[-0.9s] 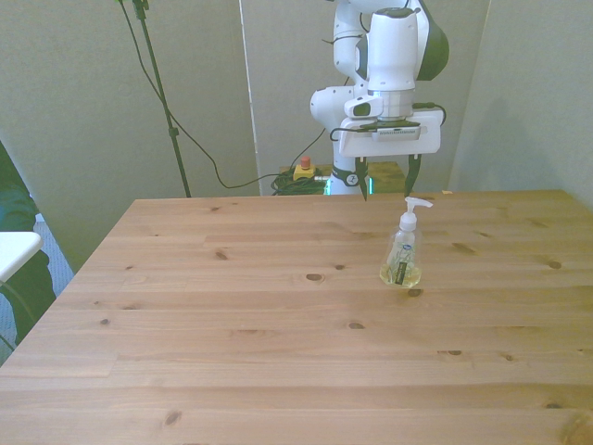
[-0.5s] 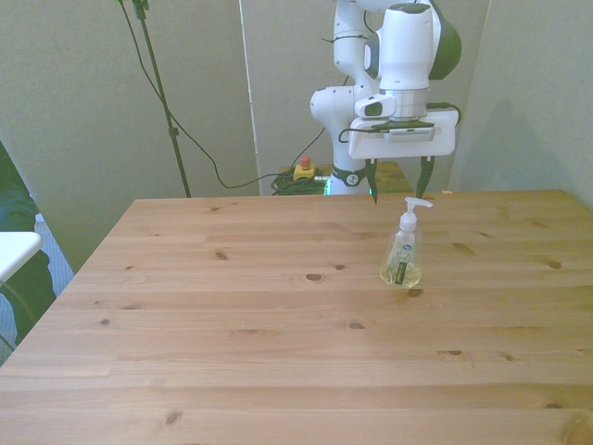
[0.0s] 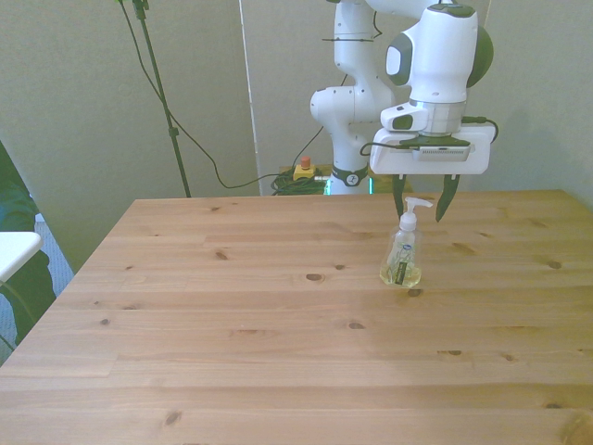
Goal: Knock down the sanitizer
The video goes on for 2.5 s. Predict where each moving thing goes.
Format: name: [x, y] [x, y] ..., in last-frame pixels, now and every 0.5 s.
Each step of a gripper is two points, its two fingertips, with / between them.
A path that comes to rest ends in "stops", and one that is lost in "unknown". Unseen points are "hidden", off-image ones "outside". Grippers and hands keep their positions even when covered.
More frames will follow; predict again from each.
clear sanitizer pump bottle: [403, 250] [403, 250] [402, 296] [401, 323] stops
robot gripper: [401, 222]/[437, 222] [406, 231]/[428, 234] [405, 244]/[416, 245] [409, 240]/[412, 240] [406, 222]/[415, 222] [400, 214]/[414, 215]

